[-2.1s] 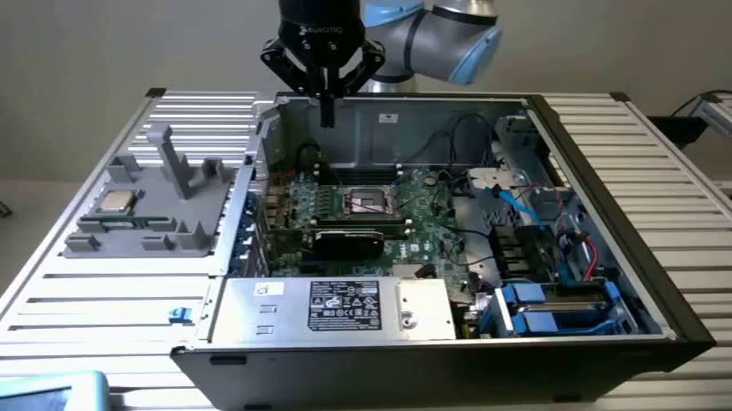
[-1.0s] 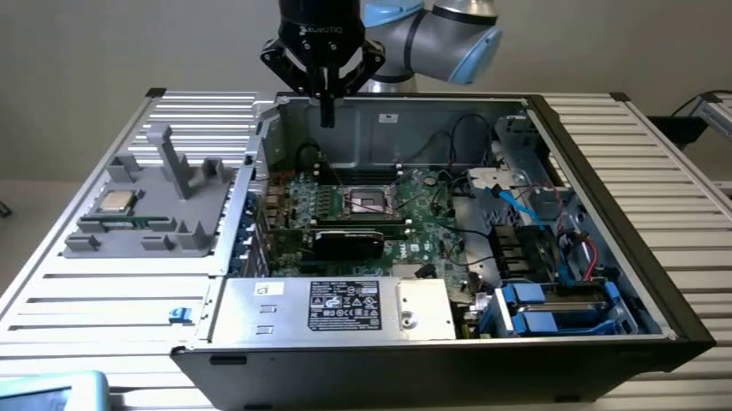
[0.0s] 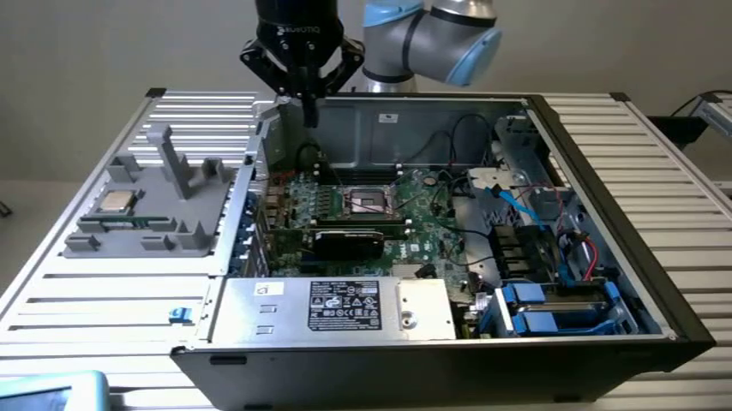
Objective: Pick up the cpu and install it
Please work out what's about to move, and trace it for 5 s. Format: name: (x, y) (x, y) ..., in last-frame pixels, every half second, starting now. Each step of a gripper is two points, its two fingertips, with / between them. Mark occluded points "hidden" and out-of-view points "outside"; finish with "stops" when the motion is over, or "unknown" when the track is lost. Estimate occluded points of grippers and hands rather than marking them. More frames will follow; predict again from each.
gripper: (314, 123)/(313, 123) (299, 123)/(298, 123) (283, 123)/(282, 123) (265, 123)/(264, 123) (246, 123)/(245, 123) (227, 123)/(226, 123) (208, 123)/(207, 123) (189, 123)/(188, 123) (170, 124)/(168, 124) (151, 125)/(150, 125) (143, 121)/(142, 121)

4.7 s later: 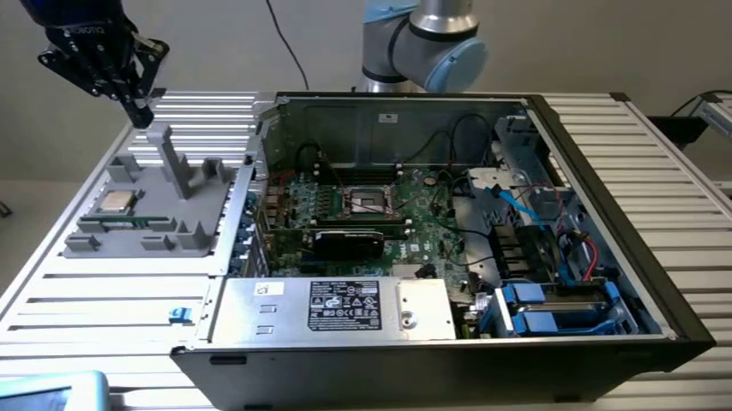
gripper: (147, 124)/(145, 124) (138, 120)/(137, 120) (124, 119)/(123, 119) (111, 118)/(110, 118) (97, 119)/(96, 119) (83, 120)/(82, 120) (70, 119)/(69, 119) (68, 115)/(67, 115) stops

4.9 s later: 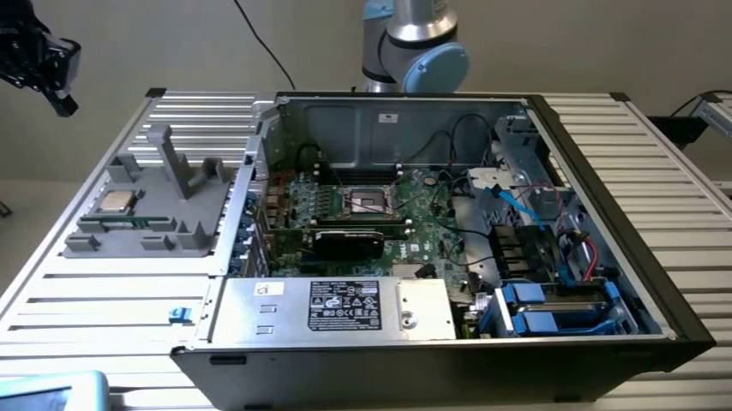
gripper: (70, 112)/(68, 112) (70, 112)/(68, 112) (75, 112)/(63, 112) (82, 111)/(54, 111) (84, 111)/(43, 111) (79, 114)/(37, 114) (82, 118)/(39, 118) (84, 122)/(41, 123) (87, 128)/(45, 128) (90, 133)/(48, 134) (94, 139)/(47, 140)

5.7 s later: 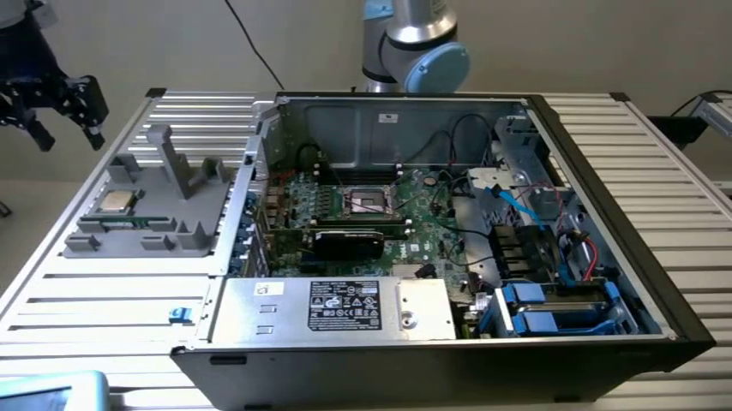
gripper: (97, 146)/(51, 147) (102, 151)/(55, 152) (105, 156)/(59, 157) (105, 156)/(59, 157) (107, 160)/(62, 161) (110, 164)/(65, 165) (112, 169)/(68, 170) (116, 173)/(72, 174) (119, 178)/(76, 179) (122, 182)/(79, 183) (125, 187)/(83, 187)

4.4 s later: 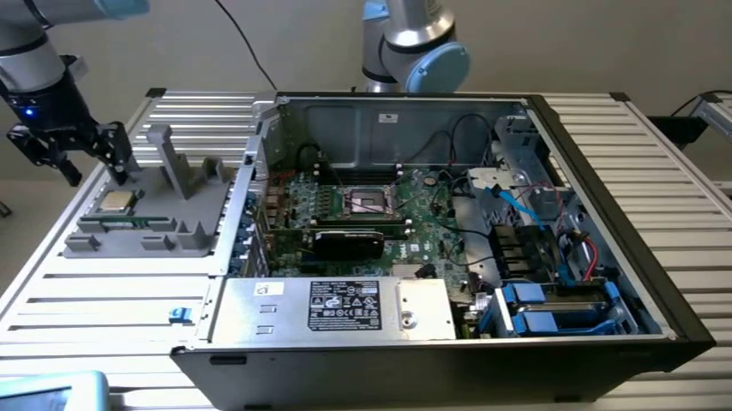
gripper: (121, 181)/(79, 182) (124, 186)/(83, 186) (126, 189)/(85, 190) (129, 193)/(88, 193) (131, 196)/(91, 196) (133, 199)/(93, 199) stops

